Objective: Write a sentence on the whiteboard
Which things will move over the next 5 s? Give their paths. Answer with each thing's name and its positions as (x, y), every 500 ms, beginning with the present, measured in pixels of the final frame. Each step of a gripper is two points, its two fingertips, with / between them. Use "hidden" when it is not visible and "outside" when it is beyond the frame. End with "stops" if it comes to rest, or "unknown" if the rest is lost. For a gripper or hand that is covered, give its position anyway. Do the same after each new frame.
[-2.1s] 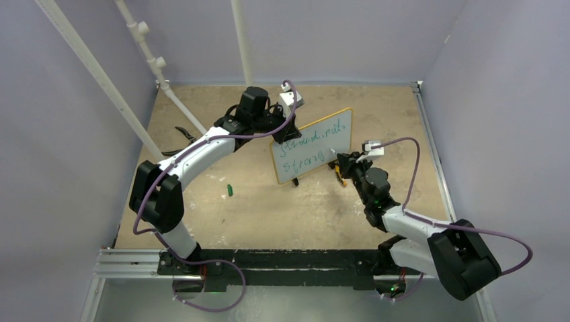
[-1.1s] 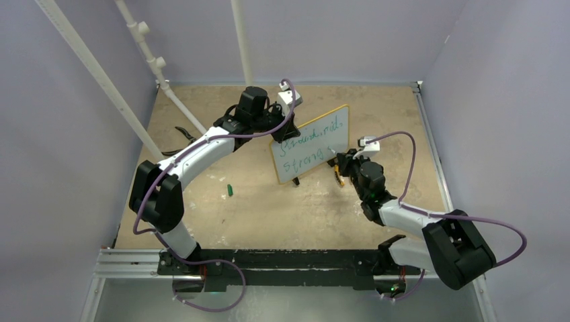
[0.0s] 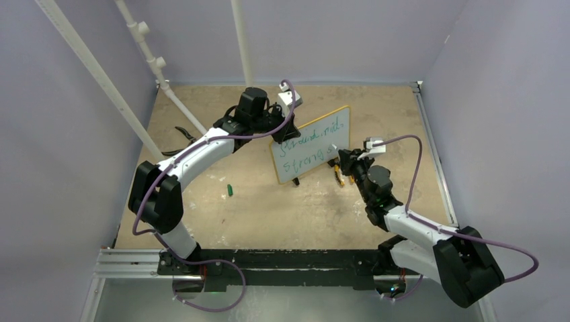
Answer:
robot's left gripper: (299, 133)/(300, 134) (299, 133)/(300, 134) (299, 133)/(300, 134) (299, 133)/(300, 134) (299, 133)/(300, 134) (299, 133)/(300, 134) (299, 133)/(300, 134) (299, 133)/(300, 134) (298, 133)/(299, 134) (295, 128)/(304, 141) (319, 124)/(325, 131)
robot's right gripper: (341, 149)/(342, 149) (341, 153)/(342, 152) (341, 153)/(342, 153) (342, 152)/(343, 152) (342, 151)/(343, 151) (341, 152)/(342, 152) (342, 149)/(344, 150) (340, 149)/(341, 149) (339, 149)/(340, 149) (347, 144)/(348, 144) (355, 143)/(356, 143)

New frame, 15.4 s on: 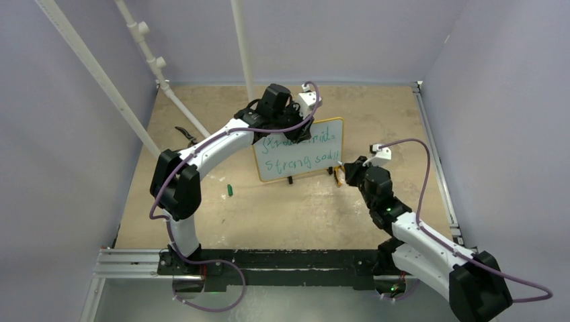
white marker pen: (345, 165) (346, 167) (346, 165) (346, 165) (340, 163) (331, 165) (328, 170) (329, 171) (329, 172) (327, 174) (323, 177)
green marker cap: (230, 189) (230, 189) (230, 189) (230, 189) (230, 189) (230, 189) (230, 189) hidden hidden hidden (239, 150)
robot's left gripper: (306, 130)/(311, 137) (306, 130)/(311, 137) (306, 130)/(311, 137) (306, 130)/(311, 137) (303, 130)/(310, 139) (288, 110)/(305, 125) (224, 152)/(248, 155) (221, 186)/(233, 184) (224, 191)/(231, 189) (225, 186)/(227, 185) (238, 151)/(239, 151)
robot's right gripper: (347, 163)/(348, 164) (347, 165)/(349, 165) (347, 163)/(349, 163) (348, 163)/(349, 164) (341, 161)/(343, 161) (334, 160)/(336, 160) (332, 168)/(334, 167) (333, 168)/(334, 167) (331, 170)/(332, 169) (329, 172)/(330, 171) (325, 173)/(326, 172)

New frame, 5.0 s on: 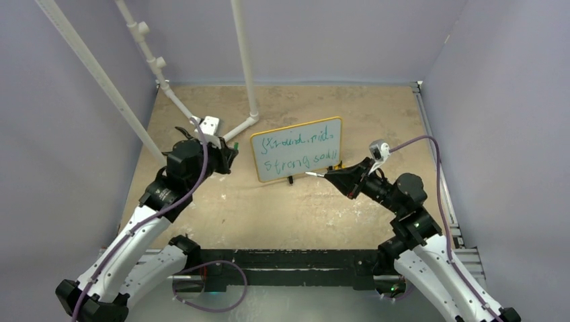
white marker pen: (323, 176) (317, 185) (316, 192) (315, 198) (314, 202) (313, 203) (311, 203) (310, 204) (309, 206) (307, 208) (306, 210)
green marker cap: (236, 147) (278, 192) (283, 201) (286, 207) (288, 211) (288, 211) (288, 211) (289, 211) (290, 212) stops
robot's left gripper: (235, 150)/(236, 150) (278, 194)/(278, 196) (285, 206)/(285, 208) (286, 211)/(286, 212) (286, 212)/(286, 213) (286, 212)/(286, 213) (286, 212)/(286, 213) (286, 212)/(286, 213) stops
robot's right gripper: (326, 173)/(327, 172) (319, 180)/(320, 179) (316, 195)/(316, 193) (317, 196)/(317, 195) (316, 197)/(316, 195) (315, 197)/(315, 195) (314, 197)/(314, 196) (314, 198)/(314, 197) (312, 199)/(312, 198) (309, 205)/(308, 204) (307, 206)/(307, 205)

